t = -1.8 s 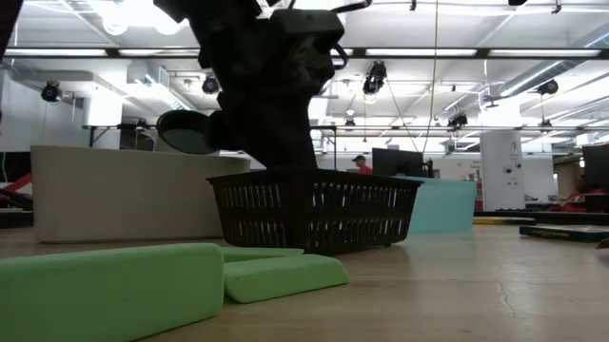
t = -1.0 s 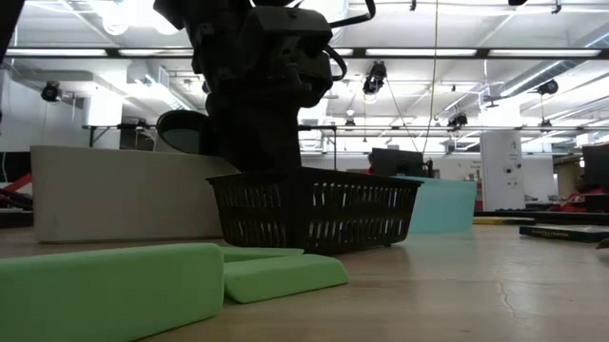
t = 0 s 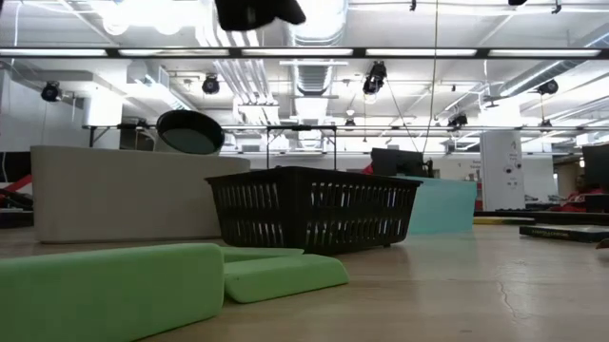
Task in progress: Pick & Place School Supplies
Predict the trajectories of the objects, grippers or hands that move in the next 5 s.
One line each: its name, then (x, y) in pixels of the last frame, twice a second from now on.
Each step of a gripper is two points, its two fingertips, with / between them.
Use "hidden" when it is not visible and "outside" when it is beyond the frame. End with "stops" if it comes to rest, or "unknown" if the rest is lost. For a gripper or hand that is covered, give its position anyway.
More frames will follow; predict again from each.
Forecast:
black robot gripper: (285, 0)/(303, 22) (176, 27)/(206, 31) (52, 115)/(107, 142) (0, 176)/(13, 185) (0, 148)/(12, 163) (0, 121)/(11, 141) (0, 110)/(28, 134) (0, 223)/(68, 227) (0, 255)/(86, 253) (10, 277)/(70, 271) (21, 277)/(69, 271)

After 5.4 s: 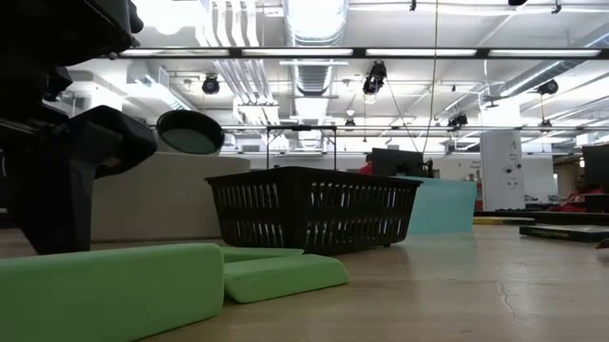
green eraser: hidden hidden (160, 128) (288, 60) (318, 115) hidden hidden hidden hidden hidden hidden
black robot gripper: (27, 277)/(69, 271) (15, 231)/(64, 226) (121, 123)/(148, 124) (284, 51)/(277, 58) (313, 137)/(302, 139) (300, 194)/(291, 192) (307, 115)/(300, 114) (315, 37)/(310, 36) outside (252, 0)/(264, 11) (252, 0)/(261, 32)

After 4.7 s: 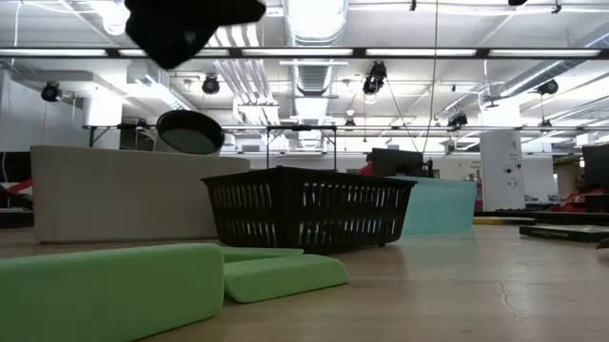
black robot gripper: (252, 0)/(264, 11) (264, 16)/(274, 55) (270, 86)/(276, 115) (255, 174)/(252, 173) (255, 219)/(258, 213) (254, 257)/(263, 246) (250, 265)/(259, 253) (243, 265)/(249, 256) outside outside outside

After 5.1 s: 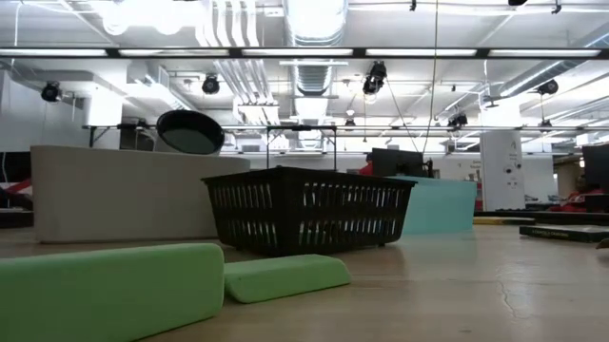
green eraser: hidden (324, 48) (326, 118) hidden hidden hidden hidden hidden hidden hidden hidden
black robot gripper: outside (326, 46)/(314, 47) (331, 149)/(320, 150) (333, 187)/(320, 190) (342, 156)/(323, 165) (351, 124)/(326, 140) (328, 0)/(315, 19) outside (67, 5)/(128, 81) (0, 143)/(136, 160) (60, 176)/(139, 180)

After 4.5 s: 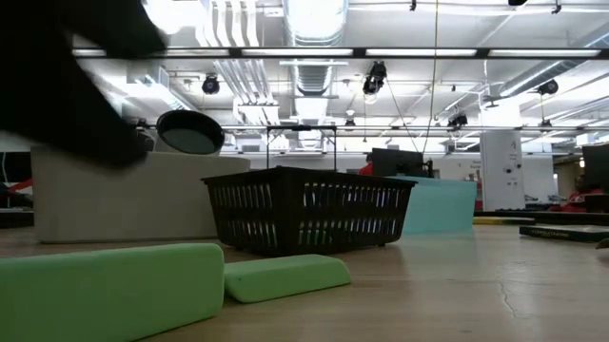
green eraser: (101, 295) (101, 295) (101, 295) (101, 295) (101, 295) (101, 295) (100, 294) (107, 296) (115, 261) (144, 86) (199, 99)
black robot gripper: (0, 143)/(136, 160) (60, 176)/(139, 180) (119, 210)/(142, 200) (130, 232)/(143, 218) (128, 250)/(143, 234) (126, 269)/(143, 251) (124, 270)/(118, 260) (124, 270)/(112, 262) (133, 235)/(121, 231) (174, 57)/(160, 68) (222, 78)/(208, 86)

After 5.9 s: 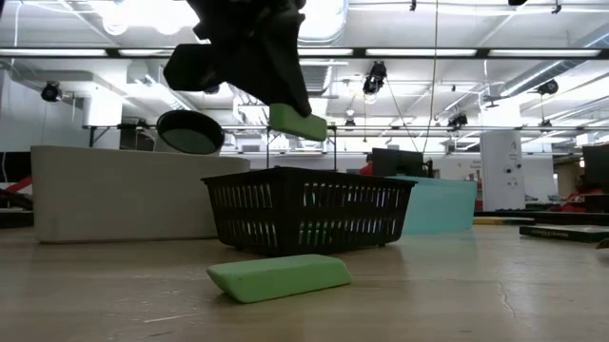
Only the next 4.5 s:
green eraser: (298, 123) (294, 160) (296, 190) hidden hidden hidden hidden hidden hidden hidden
black robot gripper: (307, 115)/(294, 118) (304, 152)/(292, 154) (311, 183)/(297, 185) (326, 188)/(301, 193) (326, 120)/(304, 138) (311, 37)/(287, 68) (281, 0)/(255, 25) outside (294, 42)/(267, 95) (319, 152)/(283, 177)

